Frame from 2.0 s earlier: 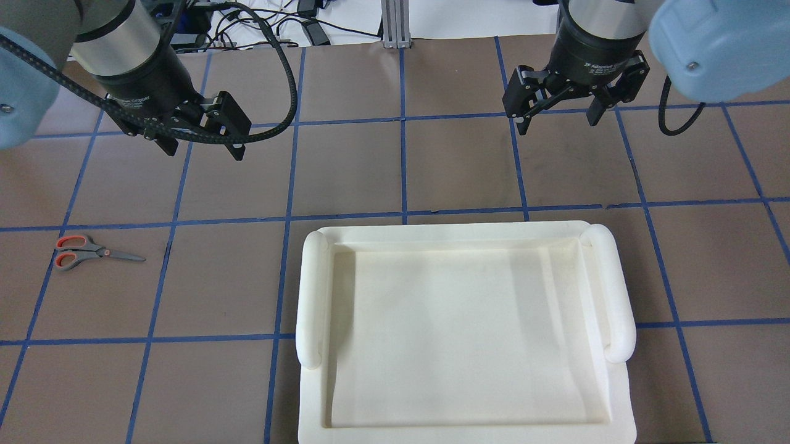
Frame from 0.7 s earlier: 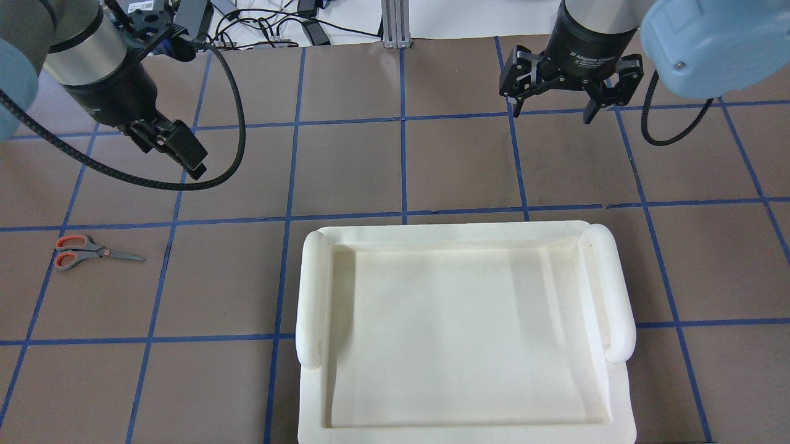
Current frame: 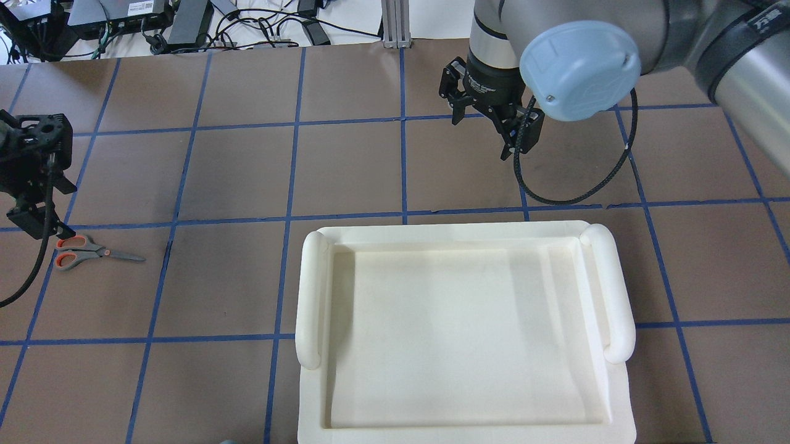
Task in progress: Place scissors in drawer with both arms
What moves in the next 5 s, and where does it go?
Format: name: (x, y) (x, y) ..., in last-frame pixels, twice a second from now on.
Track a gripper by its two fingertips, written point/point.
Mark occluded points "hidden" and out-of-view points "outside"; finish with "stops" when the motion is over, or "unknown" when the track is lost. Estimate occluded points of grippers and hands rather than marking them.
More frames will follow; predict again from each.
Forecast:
robot's left gripper: (73, 194)/(73, 235) (99, 202)/(78, 242) (100, 224)/(79, 263) (101, 234)/(85, 273) (106, 238)/(91, 273) (107, 248)/(98, 269) (102, 243)/(95, 259) (100, 242)/(95, 256) (101, 248)/(99, 253) (103, 236)/(93, 260) (101, 235)/(89, 264)
robot's right gripper: (461, 122)/(506, 154) (433, 149)/(466, 185) (427, 171)/(452, 208) (425, 187)/(445, 223) (425, 199)/(443, 234) (426, 204)/(443, 238) (426, 210)/(442, 244) stops

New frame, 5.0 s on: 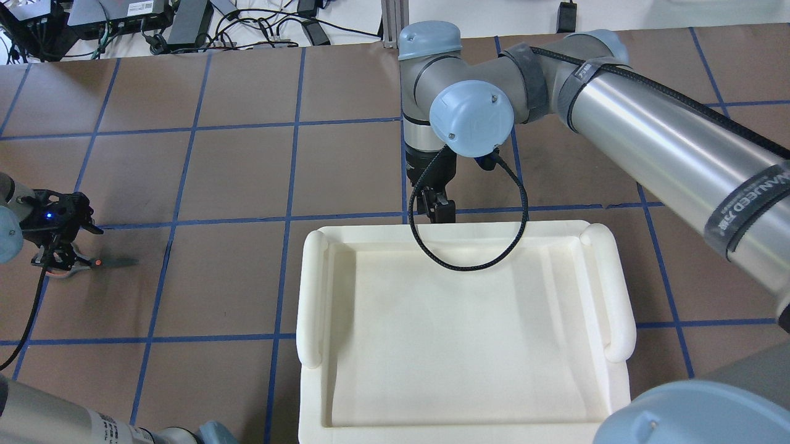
orange-and-grey scissors: (85, 260) (85, 260) (85, 260) (85, 260) (85, 260) (86, 259) (86, 247) (84, 218) (117, 172) (169, 134) (225, 127)
wooden drawer with white handle: hidden hidden hidden hidden (440, 279) (440, 274) (440, 268) (440, 259) (439, 251) (439, 245) (441, 238)
robot's left gripper: (100, 235)/(89, 265) (97, 243)/(87, 272) (98, 249)/(88, 277) (94, 254)/(85, 280) (94, 259)/(87, 276) (95, 258)/(89, 273) (92, 244)/(87, 258) (93, 219)/(88, 233) (112, 161)/(107, 176) (177, 127)/(175, 143) (235, 121)/(234, 137)
robot's right gripper: (426, 215)/(441, 247) (425, 214)/(440, 246) (423, 210)/(439, 242) (422, 202)/(439, 234) (420, 191)/(437, 223) (422, 185)/(441, 217) (421, 180)/(439, 211) (419, 173)/(439, 203) (418, 168)/(438, 197) (419, 160)/(439, 190) (421, 155)/(442, 184)

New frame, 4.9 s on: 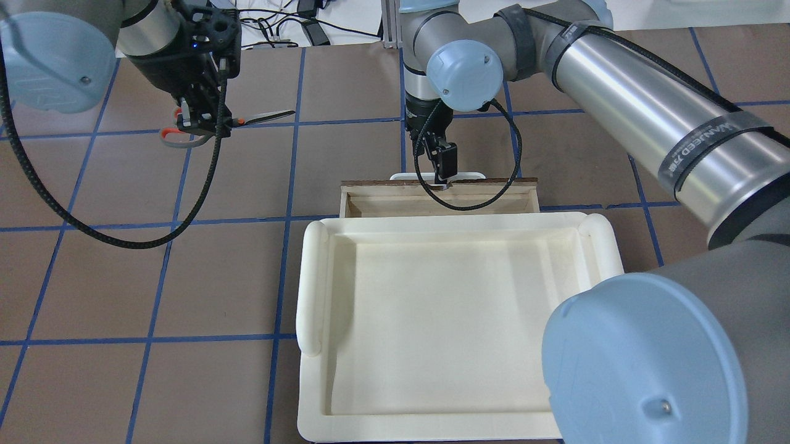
orange-and-grey scissors: (222, 126) (235, 132) (249, 139) (257, 142) (261, 143) (264, 143) (284, 147) (319, 160) (355, 172) (386, 189) (416, 205)
wooden drawer with white handle: (441, 239) (441, 234) (441, 228) (441, 224) (441, 221) (442, 218) (445, 224) stops
robot's left gripper: (226, 120)/(225, 137) (255, 133)/(254, 149) (261, 138)/(262, 153) (267, 139)/(268, 155) (269, 139)/(270, 155) (271, 139)/(272, 155) (280, 139)/(281, 155) (289, 142)/(291, 157) (352, 165)/(355, 181) (419, 199)/(422, 215) (430, 208)/(433, 224)
robot's right gripper: (421, 157)/(441, 186) (421, 149)/(441, 177) (420, 145)/(441, 173) (420, 139)/(441, 168) (420, 136)/(442, 164) (420, 138)/(442, 166) (427, 141)/(449, 171) (442, 119)/(470, 149) (497, 76)/(548, 94) (568, 55)/(632, 50) (567, 76)/(632, 69)

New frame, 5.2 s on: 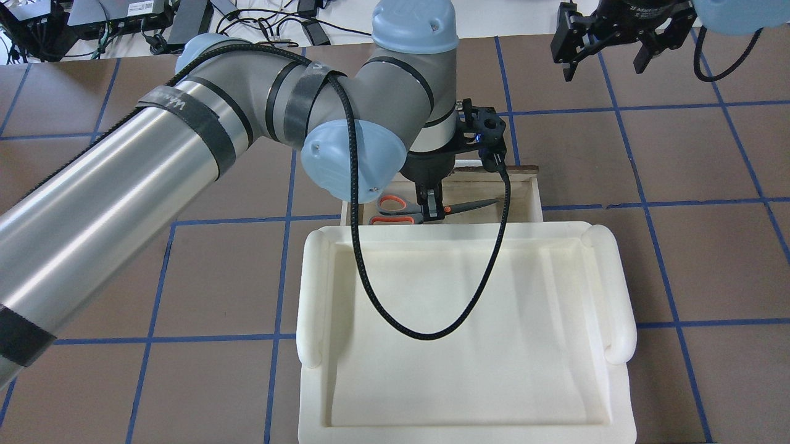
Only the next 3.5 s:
orange-and-grey scissors: (427, 211) (432, 216) (434, 225) stops
robot's left gripper: (431, 210)/(433, 226) (433, 215)/(436, 231) (437, 215)/(440, 235) (425, 178)/(436, 213) (316, 100)/(356, 139) (179, 93)/(242, 110) (170, 122)/(234, 121) (176, 142)/(239, 141)
robot's right gripper: (554, 77)/(618, 75) (540, 80)/(604, 83) (540, 82)/(604, 84) (547, 81)/(613, 82) (548, 84)/(613, 84) (549, 86)/(614, 86) (552, 92)/(619, 92) (549, 98)/(617, 97)

